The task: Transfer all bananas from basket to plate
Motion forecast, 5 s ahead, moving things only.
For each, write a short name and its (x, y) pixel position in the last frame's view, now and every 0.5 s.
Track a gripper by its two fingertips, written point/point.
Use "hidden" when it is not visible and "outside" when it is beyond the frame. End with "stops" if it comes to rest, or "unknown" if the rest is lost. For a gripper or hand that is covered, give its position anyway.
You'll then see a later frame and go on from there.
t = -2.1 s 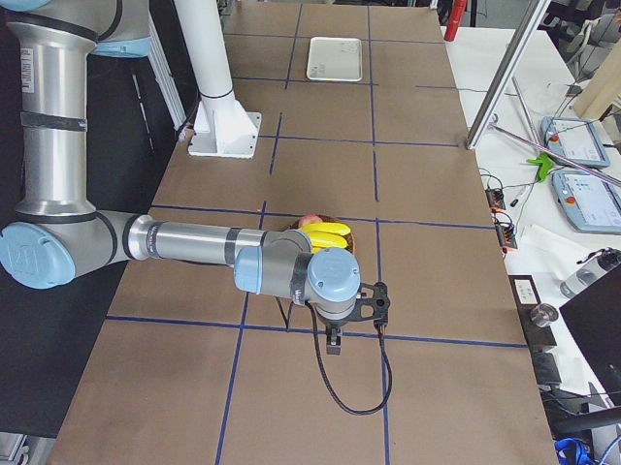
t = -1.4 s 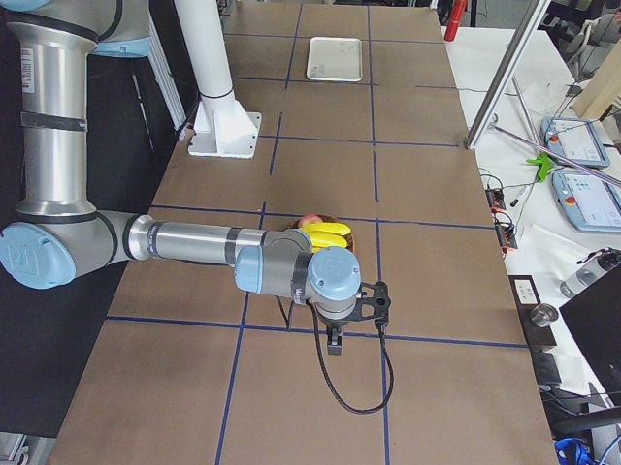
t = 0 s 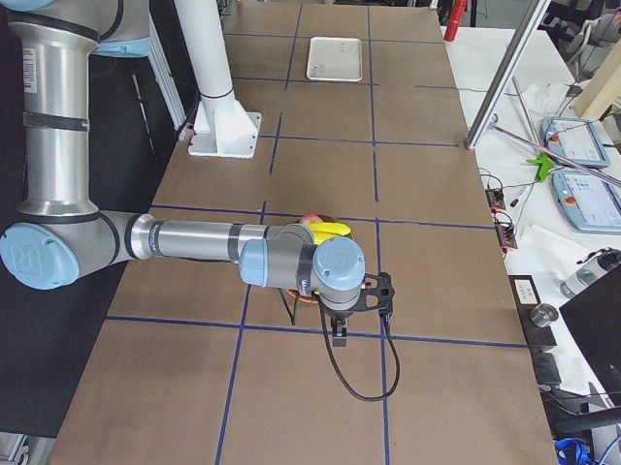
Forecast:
yellow banana: hidden hidden hidden (313, 268) (313, 268) (313, 268) (313, 268) (313, 268) (313, 268) (314, 268) (324, 246)
robot's right gripper: (339, 297)/(340, 334) (344, 278)/(348, 314) (343, 247)/(347, 280) (321, 232)/(325, 262) (305, 239)/(309, 266) (302, 248)/(306, 269) (301, 253)/(304, 274) (299, 256)/(303, 277) (300, 260)/(303, 279) (300, 265)/(302, 275) (305, 263)/(307, 274)

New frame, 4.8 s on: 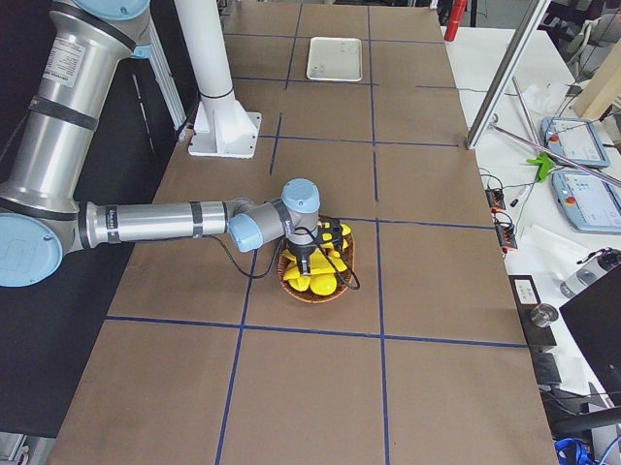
yellow banana: (314, 268) (336, 216) (358, 164) (372, 116) (355, 90) (348, 81) (345, 77) (341, 73) (342, 72) stops
robot's left gripper: outside outside outside outside (365, 19)/(372, 16) (356, 43)/(366, 38) (347, 66)/(356, 60) (340, 75)/(348, 70) (340, 78)/(345, 75) (342, 80)/(345, 78) (349, 78)/(353, 78)
robot's right gripper: (302, 264)/(304, 275) (320, 251)/(323, 263) (362, 174)/(364, 186) (358, 108)/(358, 119) (337, 86)/(337, 96) (324, 77)/(324, 87) (320, 72)/(321, 82) (320, 72)/(321, 82) (320, 71)/(321, 81) (319, 64)/(320, 85) (321, 61)/(322, 87)

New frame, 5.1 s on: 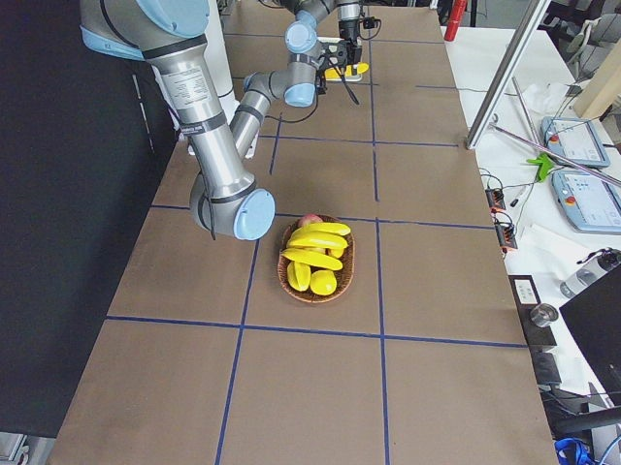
yellow banana: (346, 71) (348, 53) (349, 40) (348, 39) (347, 38) (344, 41) (342, 45) stops
robot's left gripper: (350, 77)/(354, 77) (353, 58)/(356, 60) (355, 39)/(356, 42) (352, 39)/(354, 42) (352, 40)/(354, 43) (348, 42)/(350, 44) (343, 41)/(347, 46) (348, 35)/(353, 39) (357, 34)/(363, 38) (350, 59)/(357, 64) (347, 66)/(354, 71)
robot's right gripper: (322, 62)/(323, 88) (330, 72)/(329, 97) (335, 83)/(333, 107) (339, 94)/(337, 118) (339, 97)/(338, 120) (339, 99)/(337, 123) (339, 100)/(337, 123) (337, 121)/(336, 143) (321, 164)/(323, 187) (306, 200)/(309, 224) (306, 224)/(309, 247)

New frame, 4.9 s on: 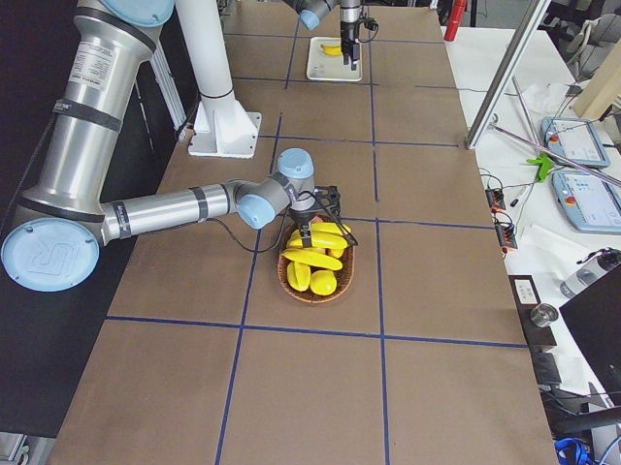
yellow banana: (317, 240) (317, 240) (317, 240) (317, 240) (319, 239) (324, 235) (329, 230) (345, 195) (360, 153) (346, 125) (332, 97)
robot's left gripper: (347, 66)/(354, 71) (347, 67)/(354, 72) (347, 67)/(353, 72) (346, 67)/(353, 72) (346, 67)/(353, 72) (346, 67)/(353, 72) (346, 67)/(353, 72) (346, 67)/(353, 72) (349, 68)/(357, 69) (349, 70)/(357, 66) (332, 81)/(338, 77)
robot's right gripper: (305, 223)/(308, 247) (308, 223)/(311, 245) (307, 225)/(309, 245) (306, 229)/(308, 247) (305, 233)/(306, 246) (307, 234)/(308, 243) (315, 224)/(316, 234) (332, 183)/(333, 195) (347, 121)/(346, 132) (321, 95)/(321, 105) (308, 83)/(309, 93)

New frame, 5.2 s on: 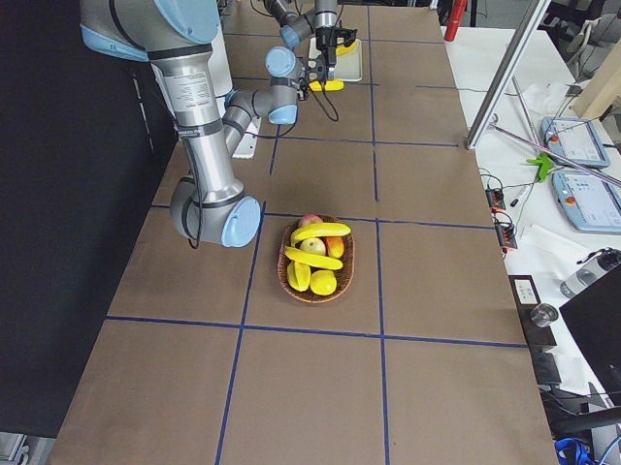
yellow banana: (326, 85) (327, 83) (328, 81) (339, 75) (345, 69) (342, 60) (339, 52) stops
robot's left gripper: (325, 87)/(331, 82) (321, 94)/(327, 89) (327, 93)/(330, 91) (335, 89)/(338, 87) (351, 79)/(354, 79) (348, 64)/(351, 66) (342, 56)/(344, 60) (344, 50)/(346, 57) (346, 39)/(349, 48) (348, 31)/(351, 39) (350, 32)/(355, 39)
robot's right gripper: (307, 80)/(308, 90) (307, 78)/(308, 88) (306, 78)/(307, 89) (305, 69)/(307, 94) (310, 76)/(312, 102) (330, 105)/(330, 130) (336, 115)/(337, 140) (337, 115)/(339, 140) (338, 130)/(338, 154) (322, 173)/(324, 197) (314, 208)/(316, 231)

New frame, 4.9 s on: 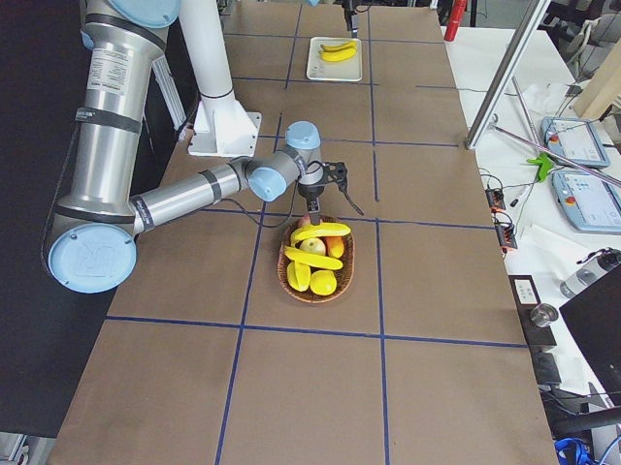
yellow banana: (321, 231) (321, 231) (321, 231) (321, 231) (330, 209) (340, 186) (347, 156) (348, 118) (326, 91) (321, 86) (319, 86)
robot's left gripper: (350, 32)/(355, 39) (351, 32)/(355, 39) (351, 33)/(355, 39) (350, 33)/(355, 40) (350, 34)/(355, 40) (352, 35)/(356, 42) (353, 40)/(357, 46) (353, 56)/(359, 57) (345, 65)/(354, 58) (326, 79)/(334, 72) (322, 91)/(330, 84)
robot's right gripper: (314, 204)/(316, 227) (313, 220)/(315, 242) (311, 222)/(312, 242) (309, 225)/(310, 240) (316, 220)/(318, 228) (327, 191)/(329, 200) (339, 145)/(340, 154) (331, 103)/(330, 112) (310, 85)/(310, 94) (304, 84)/(303, 93) (302, 83)/(302, 92)

